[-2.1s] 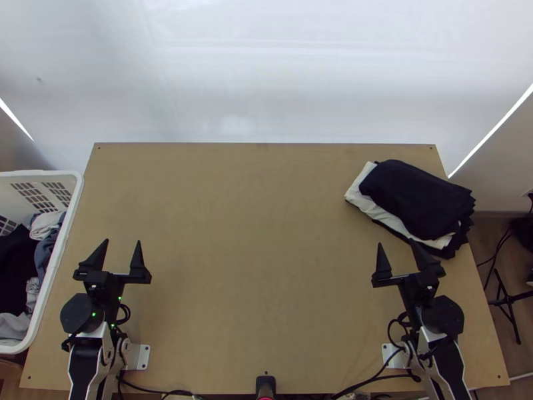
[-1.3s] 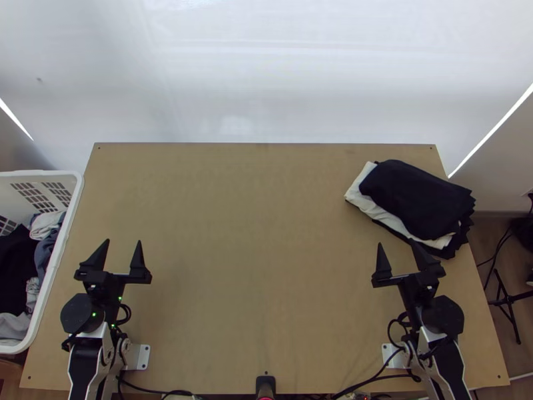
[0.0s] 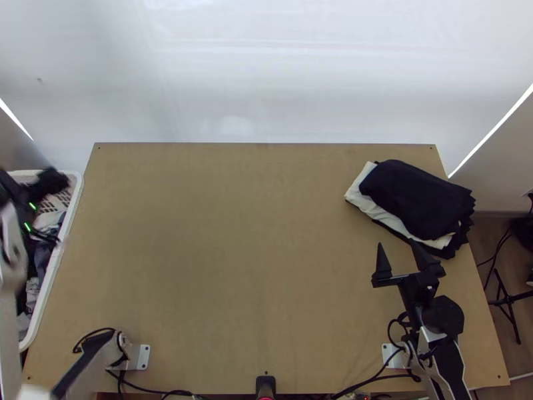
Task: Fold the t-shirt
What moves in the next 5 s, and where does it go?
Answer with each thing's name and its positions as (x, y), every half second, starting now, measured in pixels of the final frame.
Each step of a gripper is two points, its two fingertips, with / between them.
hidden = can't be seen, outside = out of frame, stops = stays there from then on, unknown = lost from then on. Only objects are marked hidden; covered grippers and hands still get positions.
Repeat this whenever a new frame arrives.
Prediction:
blue t-shirt: (45, 248) (45, 248) (45, 248) (44, 248) (43, 248) (29, 211) (29, 207) (26, 214) (130, 156) (228, 198) (152, 208)
beige garment with orange print: hidden hidden hidden hidden hidden (29, 238) (27, 245) (31, 268) (32, 277) stops
robot's left gripper: (16, 189)/(51, 169) outside/(28, 230) (17, 268)/(45, 256) (27, 269)/(53, 258) (42, 266)/(42, 266) outside outside outside (78, 75)/(78, 75) (222, 189)/(222, 189) (93, 154)/(93, 154)

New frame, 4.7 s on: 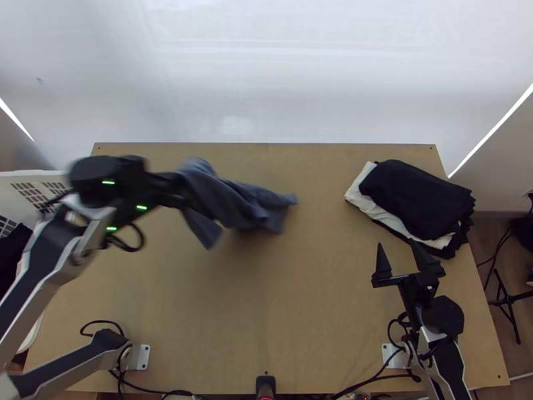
blue t-shirt: (232, 202) (98, 212) (145, 238) (204, 258) (232, 258) (243, 258) stops
robot's left gripper: (192, 174)/(192, 174) (45, 166)/(45, 166) (161, 222)/(161, 222) (258, 260)/(258, 260) (293, 225)/(316, 234) (178, 156)/(206, 152) (121, 182)/(151, 174) (121, 199)/(150, 192) (137, 205)/(165, 200) (126, 204)/(156, 200) (86, 205)/(118, 197)
robot's right gripper: (376, 244)/(409, 238) (376, 244)/(409, 238) (376, 243)/(409, 238) (376, 243)/(409, 238) (376, 244)/(409, 238) (376, 243)/(409, 238) (372, 245)/(404, 239) (372, 244)/(404, 237) (339, 217)/(370, 204) (278, 232)/(301, 211) (223, 257)/(238, 234)

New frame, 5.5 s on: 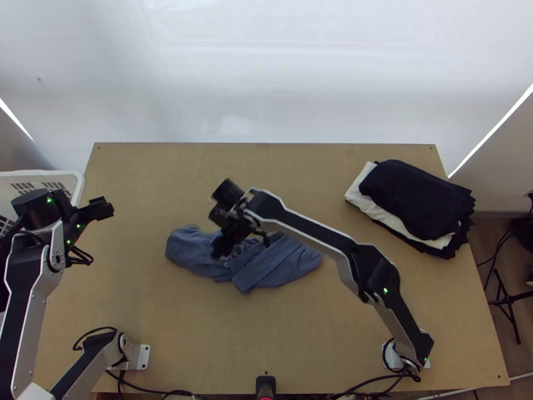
blue t-shirt: (243, 258) (252, 247) (269, 229) (277, 222) (278, 221) (278, 221) (278, 221) (276, 220) (275, 214) (275, 198) (272, 197)
robot's left gripper: (72, 209)/(104, 199) (72, 206)/(104, 196) (75, 204)/(107, 195) (77, 205)/(108, 195) (77, 199)/(108, 190) (76, 198)/(107, 189) (73, 194)/(105, 185) (73, 194)/(105, 184) (75, 191)/(107, 181) (111, 196)/(143, 192) (153, 204)/(182, 207)
robot's right gripper: (213, 253)/(222, 242) (243, 217)/(243, 217) (289, 198)/(289, 198) (302, 193)/(316, 190) (252, 210)/(258, 203) (217, 227)/(227, 213) (222, 221)/(231, 210) (229, 206)/(230, 206) (238, 162)/(238, 162) (250, 130)/(250, 130) (273, 127)/(273, 127)

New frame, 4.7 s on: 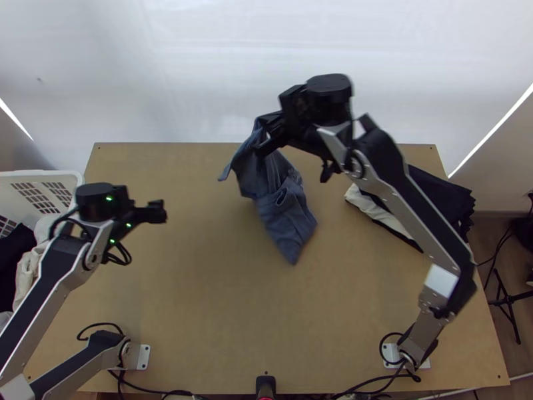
blue t-shirt: (274, 190) (271, 202) (271, 207) (272, 209) (272, 209) (272, 209) (272, 209) (272, 208) (276, 198) (275, 204) (257, 233)
robot's left gripper: (134, 202)/(165, 202) (156, 203)/(186, 206) (158, 203)/(188, 207) (159, 199)/(189, 203) (158, 195)/(187, 198) (153, 192)/(182, 194) (151, 191)/(181, 193) (151, 191)/(181, 192) (152, 189)/(182, 191) (160, 197)/(189, 200) (164, 199)/(192, 203)
robot's right gripper: (257, 118)/(257, 118) (285, 149)/(285, 149) (308, 189)/(310, 188) (302, 202)/(322, 183) (291, 230)/(296, 213) (284, 226)/(288, 211) (283, 213)/(286, 202) (278, 187)/(278, 187) (278, 140)/(278, 140) (261, 125)/(261, 125) (194, 212)/(194, 211)

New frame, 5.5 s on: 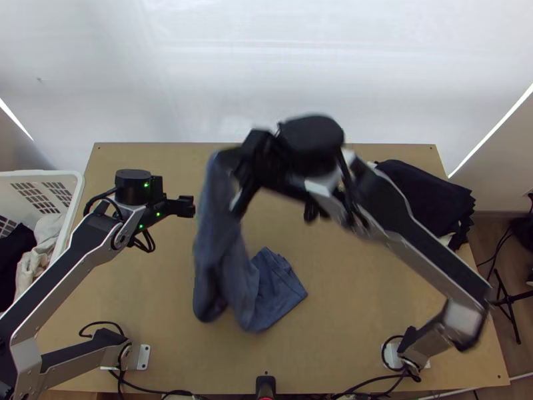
blue t-shirt: (239, 262) (255, 223) (270, 204) (272, 205) (272, 205) (275, 203) (279, 200) (282, 197) (285, 195) (286, 193) (282, 179)
robot's left gripper: (166, 195)/(194, 199) (169, 194)/(198, 198) (193, 204)/(220, 216) (244, 224)/(269, 239) (281, 231)/(305, 248) (278, 240)/(286, 248) (253, 220)/(253, 220) (243, 227)/(259, 245) (268, 238)/(282, 260) (275, 252)/(279, 259) (260, 197)/(260, 197)
robot's right gripper: (217, 147)/(217, 147) (306, 104)/(306, 104) (330, 110)/(330, 110) (336, 117)/(336, 117) (340, 114)/(340, 114) (344, 109)/(344, 109) (354, 105)/(354, 105) (352, 103)/(352, 103) (354, 103)/(354, 103) (356, 103)/(356, 103) (362, 102)/(362, 102)

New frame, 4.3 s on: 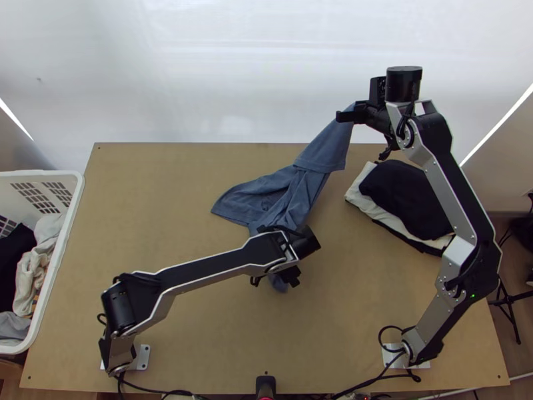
blue t-shirt: (285, 195) (288, 189) (274, 163) (273, 176) (281, 215) (284, 226) stops
robot's left gripper: (272, 243)/(286, 265) (271, 234)/(271, 234) (221, 142)/(221, 142) (177, 115)/(177, 115) (216, 220)/(216, 220) (229, 251)/(245, 270) (200, 258)/(215, 282) (189, 272)/(203, 285) (191, 268)/(204, 276) (192, 271)/(205, 278) (194, 272)/(207, 280)
robot's right gripper: (355, 104)/(355, 104) (359, 103)/(359, 103) (370, 102)/(370, 102) (390, 102)/(390, 102) (377, 166)/(377, 165) (379, 159)/(379, 159) (378, 155)/(378, 155) (376, 156)/(376, 156) (374, 154)/(374, 154) stops

